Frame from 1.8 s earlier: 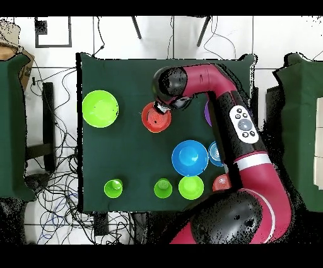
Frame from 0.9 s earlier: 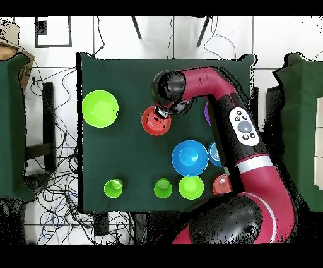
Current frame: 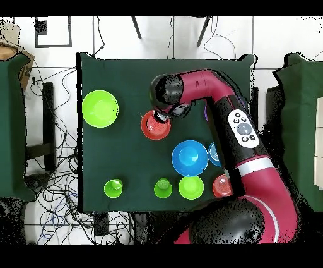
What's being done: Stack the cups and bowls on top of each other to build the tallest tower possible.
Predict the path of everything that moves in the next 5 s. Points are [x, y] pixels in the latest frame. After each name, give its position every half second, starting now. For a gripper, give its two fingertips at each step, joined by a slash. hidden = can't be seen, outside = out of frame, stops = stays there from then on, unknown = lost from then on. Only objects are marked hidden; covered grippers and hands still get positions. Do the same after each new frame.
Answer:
gripper: [167, 116]/[167, 116] [167, 120]/[167, 120] [169, 123]/[169, 123] [167, 120]/[167, 120] [163, 117]/[163, 117] [162, 116]/[162, 116] [162, 116]/[162, 116] [162, 117]/[162, 117] [163, 116]/[163, 116] [165, 115]/[165, 115] [167, 113]/[167, 113]

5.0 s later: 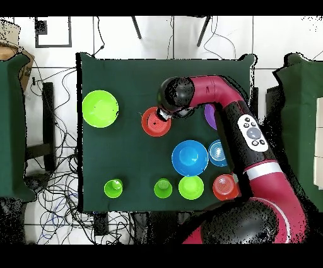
red bowl: [156, 121] [157, 120] [158, 119] [158, 119] [158, 119] [157, 119] [152, 116] [143, 110] [143, 112] [154, 135] [146, 155]
gripper: [167, 113]/[167, 113] [168, 111]/[168, 111] [168, 111]/[168, 111] [168, 111]/[168, 111] [168, 111]/[168, 111] [167, 110]/[167, 110] [161, 105]/[161, 105] [154, 100]/[154, 100] [155, 104]/[155, 104] [163, 125]/[163, 125] [155, 145]/[155, 145]

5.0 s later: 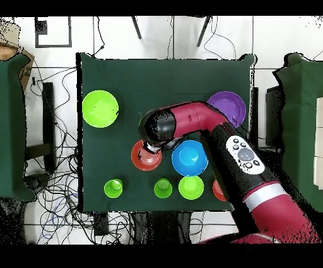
red bowl: [146, 155] [135, 175] [136, 202] [137, 198] [129, 180] [125, 171] [129, 167] [133, 165] [140, 163] [144, 159] [139, 150]
gripper: [155, 146]/[155, 146] [145, 166]/[145, 166] [150, 193]/[150, 193] [154, 188]/[154, 188] [137, 161]/[137, 161] [135, 157]/[135, 157] [139, 153]/[139, 153] [143, 153]/[143, 153] [156, 152]/[156, 152] [154, 148]/[154, 148] [149, 138]/[149, 138]

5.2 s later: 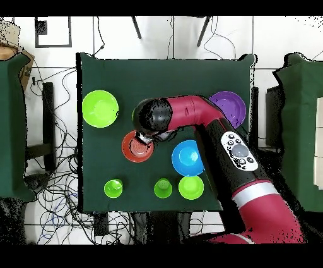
red bowl: [138, 146] [137, 141] [140, 132] [140, 126] [140, 119] [148, 113] [159, 109] [166, 109] [164, 108] [160, 107] [159, 108]
gripper: [148, 135]/[148, 135] [148, 131]/[148, 131] [151, 122]/[151, 122] [151, 116]/[151, 116] [152, 109]/[152, 109] [156, 103]/[156, 103] [169, 97]/[169, 97] [177, 98]/[177, 98] [173, 96]/[173, 96] [168, 94]/[168, 94] [168, 96]/[168, 96]

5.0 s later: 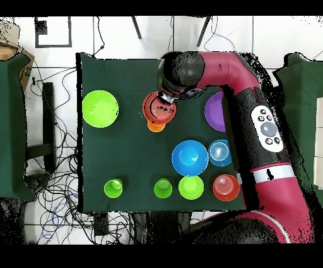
red bowl: [159, 108] [159, 108] [154, 108] [152, 109] [152, 110] [151, 111] [151, 111] [153, 109] [155, 106] [158, 104] [158, 104]
gripper: [168, 96]/[168, 96] [167, 96]/[167, 96] [162, 96]/[162, 96] [160, 97]/[160, 97] [160, 98]/[160, 98] [160, 98]/[160, 98] [160, 98]/[160, 98] [161, 97]/[161, 97] [164, 94]/[164, 94] [166, 92]/[166, 92] [166, 92]/[166, 92]

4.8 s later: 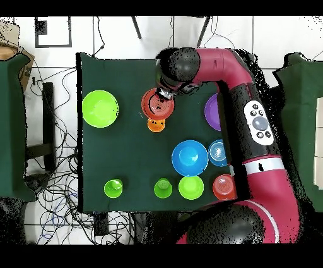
red bowl: [158, 104] [158, 104] [159, 104] [159, 105] [159, 105] [159, 106] [158, 107] [158, 108] [158, 110] [158, 111] [157, 113]
gripper: [166, 92]/[166, 92] [167, 92]/[167, 92] [167, 92]/[167, 92] [167, 93]/[167, 93] [167, 94]/[167, 94] [167, 95]/[167, 95] [167, 95]/[167, 95] [167, 97]/[167, 97] [167, 99]/[167, 99] stops

